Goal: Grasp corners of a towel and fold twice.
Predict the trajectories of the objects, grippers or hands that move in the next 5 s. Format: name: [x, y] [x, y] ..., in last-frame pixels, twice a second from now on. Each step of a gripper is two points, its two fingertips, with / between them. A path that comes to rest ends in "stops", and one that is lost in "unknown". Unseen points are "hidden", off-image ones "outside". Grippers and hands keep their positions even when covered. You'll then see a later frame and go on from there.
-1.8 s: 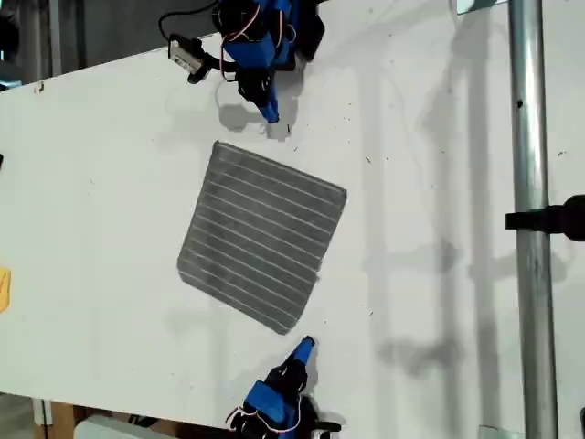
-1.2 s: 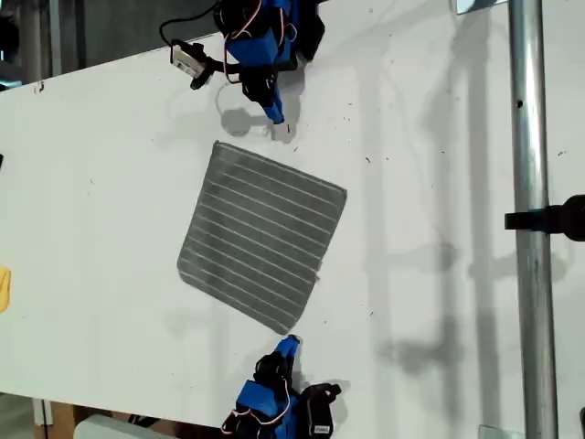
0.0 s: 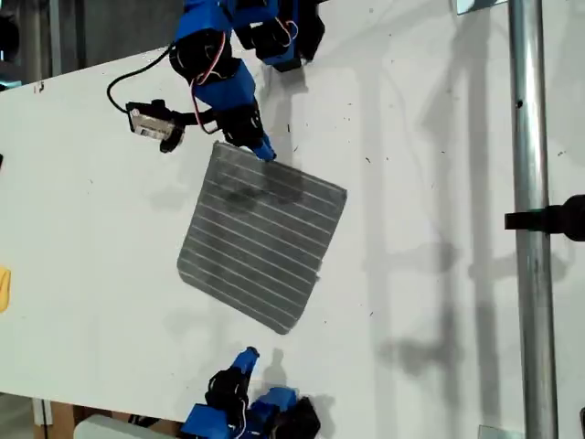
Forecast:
gray striped towel: [261, 236] [261, 236] [261, 236] [262, 236] [263, 236] [263, 236] [262, 236] [262, 236] [262, 236] [262, 237] [275, 235]
robot's left gripper: [254, 348]/[254, 347] [242, 336]/[243, 335] [244, 335]/[244, 335] [246, 336]/[246, 335] [248, 337]/[248, 336] [250, 337]/[251, 336] [254, 331]/[265, 307] [271, 325]/[281, 302] [280, 324]/[286, 308] [276, 319]/[277, 317] [291, 320]/[291, 319]
robot's right gripper: [267, 161]/[267, 161] [289, 178]/[285, 168] [305, 183]/[287, 159] [312, 188]/[297, 170] [317, 193]/[311, 185] [317, 194]/[317, 194] [318, 195]/[317, 194] [318, 196]/[318, 195] [319, 196]/[319, 195] [318, 195]/[318, 195] [344, 200]/[343, 199]

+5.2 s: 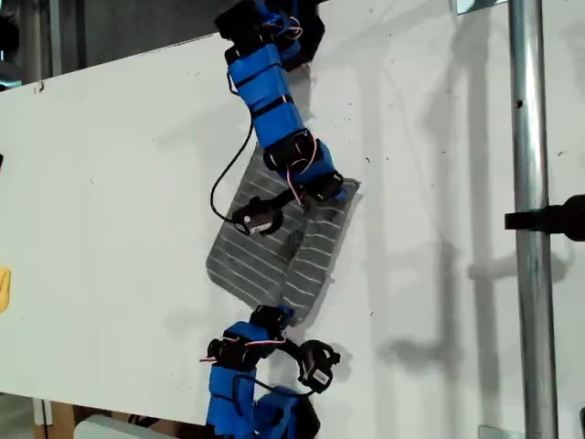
gray striped towel: [282, 233] [258, 221] [240, 214] [239, 215] [235, 229] [232, 235] stops
robot's left gripper: [285, 316]/[285, 315] [225, 279]/[225, 278] [201, 269]/[202, 268] [215, 270]/[215, 269] [211, 285]/[212, 282] [189, 305]/[193, 288] [258, 342]/[258, 342] [319, 347]/[319, 347] [319, 350]/[319, 350] [321, 352]/[322, 352] [323, 353]/[323, 353]
robot's right gripper: [334, 196]/[334, 195] [256, 160]/[256, 159] [242, 154]/[242, 153] [260, 156]/[260, 155] [261, 147]/[258, 129] [251, 121]/[253, 99] [273, 109]/[277, 90] [275, 107]/[280, 79] [279, 111]/[285, 74] [269, 162]/[278, 127] [255, 163]/[264, 132]

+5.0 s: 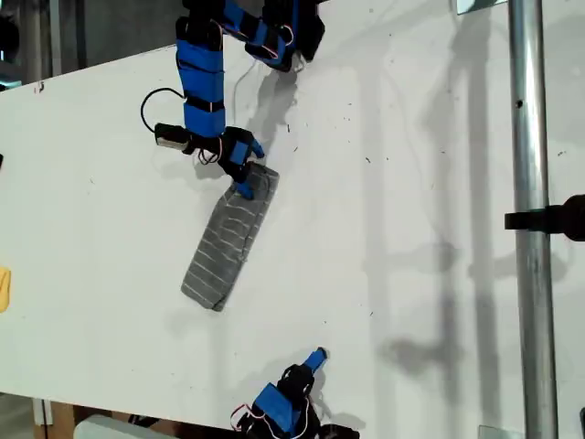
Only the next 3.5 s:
gray striped towel: [230, 237] [231, 235] [249, 203] [274, 171] [266, 189] stops
robot's left gripper: [323, 353]/[323, 353] [324, 355]/[325, 355] [325, 356]/[325, 356] [325, 356]/[325, 355] [318, 350]/[318, 350] [313, 347]/[313, 347] [312, 346]/[313, 346] unknown
robot's right gripper: [255, 163]/[264, 132] [245, 194]/[246, 192] [274, 137]/[274, 136] [263, 158]/[263, 157] [227, 204]/[233, 185] [226, 142]/[226, 141] [269, 119]/[270, 116] unknown

